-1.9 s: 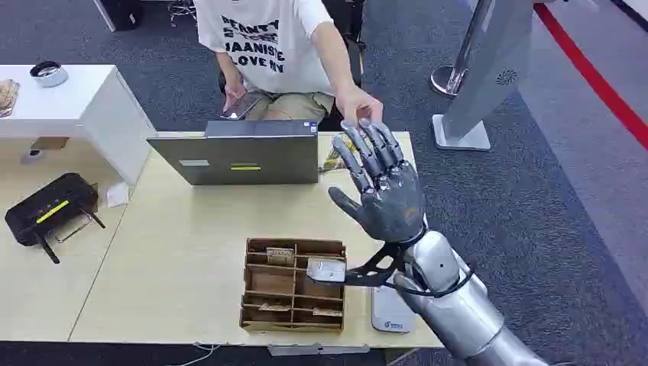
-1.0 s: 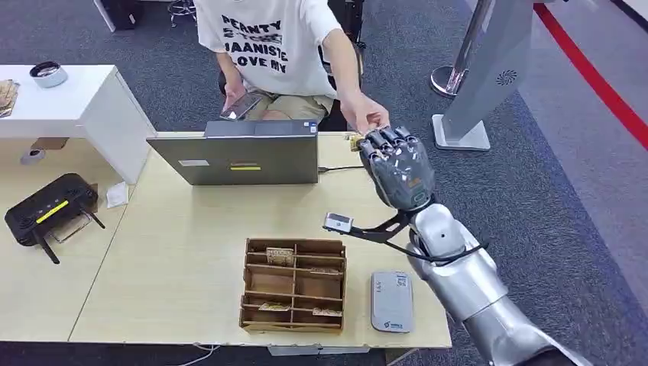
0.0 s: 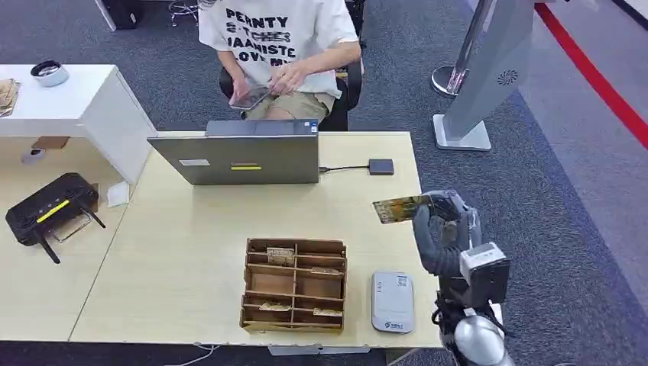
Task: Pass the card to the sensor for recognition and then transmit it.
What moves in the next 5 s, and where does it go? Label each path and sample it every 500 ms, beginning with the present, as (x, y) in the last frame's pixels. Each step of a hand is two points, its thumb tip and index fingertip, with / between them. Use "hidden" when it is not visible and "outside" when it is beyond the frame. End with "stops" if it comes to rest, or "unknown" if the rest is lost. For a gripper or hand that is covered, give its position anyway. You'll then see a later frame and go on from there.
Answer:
yellow picture card: (397, 209) (430, 242) (393, 267) (389, 273) (397, 277) (404, 283) (412, 288) (414, 294) (412, 293) (406, 285) (400, 285)
smartphone: (250, 98) (269, 91) (285, 90) (292, 92) (283, 93) (271, 94) (260, 94) (262, 95) (267, 96) stops
robot hand: (421, 210)/(421, 199) (452, 243)/(455, 232) (408, 264)/(411, 253) (402, 270)/(404, 258) (409, 273)/(410, 262) (414, 278)/(417, 266) (420, 282)/(424, 270) (419, 286)/(424, 274) (419, 286)/(423, 273) (419, 279)/(420, 268) (413, 281)/(412, 270)
human hand on the left: (246, 92)/(232, 103) (260, 89)/(253, 99) (275, 89)/(273, 100) (282, 91)/(281, 103) (273, 92)/(271, 102) (261, 92)/(258, 101) (249, 92)/(245, 100) (251, 93)/(246, 102) (257, 94)/(252, 104) stops
human hand on the right: (272, 80)/(269, 90) (279, 85)/(279, 95) (300, 84)/(300, 96) (307, 90)/(311, 103) (301, 93)/(305, 104) (293, 94)/(295, 104) (284, 95)/(285, 104) (288, 97)/(291, 106) (294, 98)/(299, 107) stops

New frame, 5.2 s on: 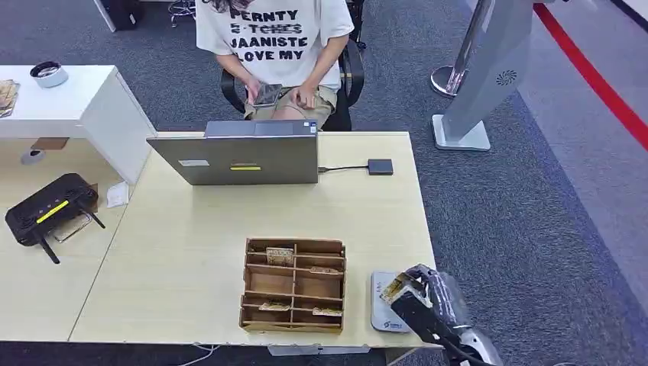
yellow picture card: (397, 287) (394, 288) (396, 286) (399, 285) (402, 287) (403, 287) (403, 287) (402, 287) (401, 279) (397, 258) (379, 238)
robot hand: (409, 284)/(408, 272) (405, 283)/(404, 272) (404, 284)/(403, 272) (405, 285)/(405, 273) (407, 288)/(406, 277) (408, 288)/(407, 277) (408, 288)/(407, 277) (407, 288)/(407, 276) (408, 281)/(407, 268) (409, 262)/(408, 250) (388, 244)/(384, 234)

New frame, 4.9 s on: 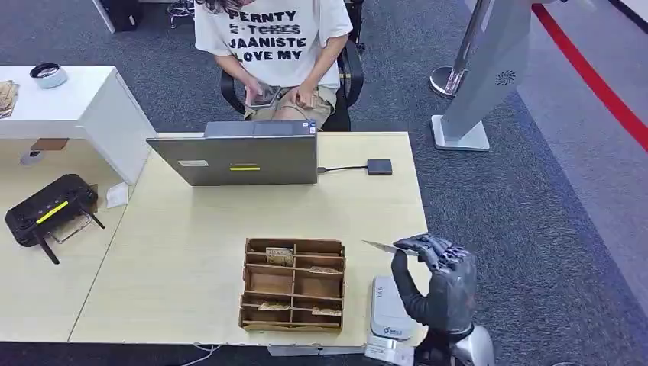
yellow picture card: (388, 249) (343, 196) (340, 139) (339, 127) (347, 114) (335, 91) (316, 77) (306, 70) (293, 79) (280, 82) (268, 80)
smartphone: (264, 96) (264, 97) (262, 98) (261, 99) (262, 99) (266, 100) (265, 99) (258, 96) (248, 92) (238, 88) (229, 84)
robot hand: (399, 255)/(396, 244) (342, 203)/(334, 194) (341, 147)/(332, 134) (338, 138)/(328, 127) (326, 149)/(320, 113) (300, 185)/(306, 112) (312, 250)/(349, 156) (346, 295)/(396, 209) (331, 284)/(361, 224) (324, 280)/(337, 243) (321, 280)/(320, 265)
human hand on the left: (262, 93)/(248, 104) (256, 94)/(247, 105) (255, 95)/(245, 106) (253, 95)/(242, 106) (254, 96)/(244, 107) (267, 82)/(251, 108) (271, 83)/(250, 105) (261, 84)/(242, 101) (249, 81)/(231, 95) (239, 79)/(222, 90) (231, 76)/(213, 84)
human hand on the right: (293, 97)/(300, 105) (297, 98)/(301, 107) (319, 93)/(327, 100) (332, 114)/(343, 119) (345, 110)/(355, 114) (339, 88)/(345, 95) (319, 78)/(318, 85) (307, 76)/(301, 80) (295, 80)/(291, 84) (284, 79)/(280, 85) (273, 76)/(269, 84)

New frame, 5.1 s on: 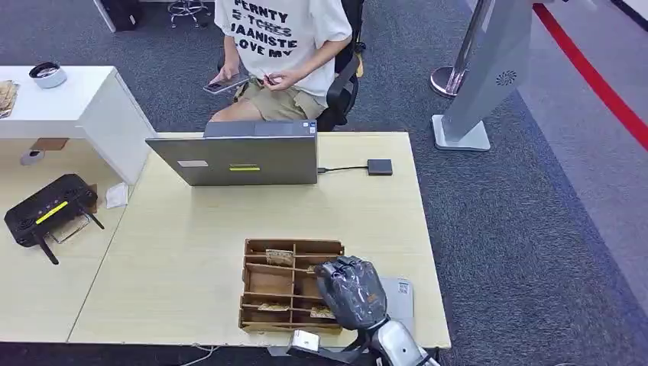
yellow picture card: (265, 80) (279, 83) (294, 87) (330, 108) (347, 134) (353, 147) stops
yellow picture card: (325, 312) (325, 312) (325, 312) (325, 312) (325, 312) (325, 312) (325, 312) (325, 312) (325, 312) (325, 312) (342, 287)
smartphone: (227, 83) (235, 87) (243, 92) (254, 97) (258, 98) (252, 97) (243, 93) (248, 93) (263, 95) (278, 97) (268, 94)
robot hand: (321, 280)/(317, 269) (324, 283)/(324, 250) (327, 286)/(331, 231) (328, 285)/(336, 230) (326, 306)/(332, 252) (326, 326)/(320, 282) (330, 322)/(325, 280) (331, 321)/(327, 279) (332, 322)/(326, 286) (331, 325)/(325, 297) (352, 299)/(348, 279)
human hand on the left: (229, 76)/(212, 83) (235, 80)/(219, 89) (241, 85)/(227, 96) (249, 90)/(238, 101) (251, 92)/(242, 104) (246, 89)/(235, 101) (240, 85)/(225, 96) (251, 80)/(233, 94) (265, 78)/(249, 97) (273, 81)/(264, 102) (263, 80)/(252, 98)
human hand on the right: (270, 76)/(266, 84) (282, 80)/(277, 88) (294, 84)/(289, 92) (330, 100)/(332, 111) (347, 123)/(353, 132) (344, 128)/(351, 136) (330, 109)/(335, 116) (290, 94)/(288, 106) (276, 86)/(273, 103) (288, 84)/(290, 104) (279, 82)/(278, 102)

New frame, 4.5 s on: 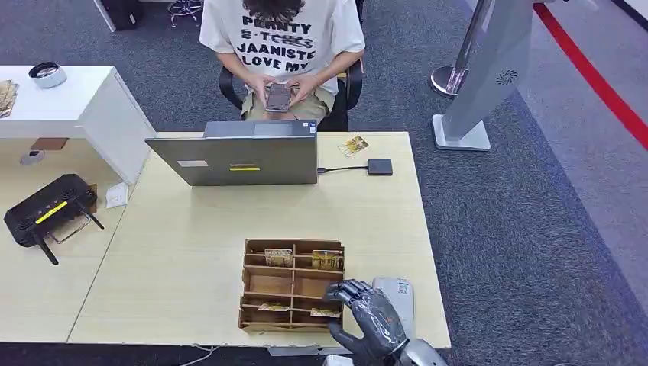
yellow picture card: (325, 312) (342, 287) (358, 261) (424, 228) (431, 223) (414, 201) (390, 141) (377, 123) (342, 138) (340, 143) (340, 145)
smartphone: (278, 97) (268, 94) (258, 91) (247, 88) (244, 87) (249, 90) (256, 96) (260, 96) (249, 93) stops
robot hand: (331, 325)/(325, 297) (352, 299)/(348, 279) (373, 274)/(371, 261) (436, 250)/(439, 237) (440, 244)/(443, 232) (424, 220)/(425, 208) (397, 154)/(397, 143) (386, 137)/(387, 119) (353, 182)/(351, 149) (310, 265)/(304, 244) (289, 308)/(282, 293)
human hand on the left: (273, 81)/(264, 102) (263, 80)/(252, 98) (252, 78)/(240, 93) (243, 75)/(229, 88) (242, 75)/(227, 88) (244, 81)/(238, 97) (251, 92)/(247, 106) (255, 93)/(250, 106) (244, 88)/(238, 101) stops
human hand on the right: (288, 84)/(290, 104) (279, 82)/(278, 102) (270, 80)/(266, 100) (257, 79)/(252, 96) (256, 76)/(249, 96) (280, 81)/(273, 101) (358, 98)/(345, 119) (378, 114)/(368, 122) (333, 124)/(341, 132) (280, 112)/(288, 125) (267, 111)/(273, 127)

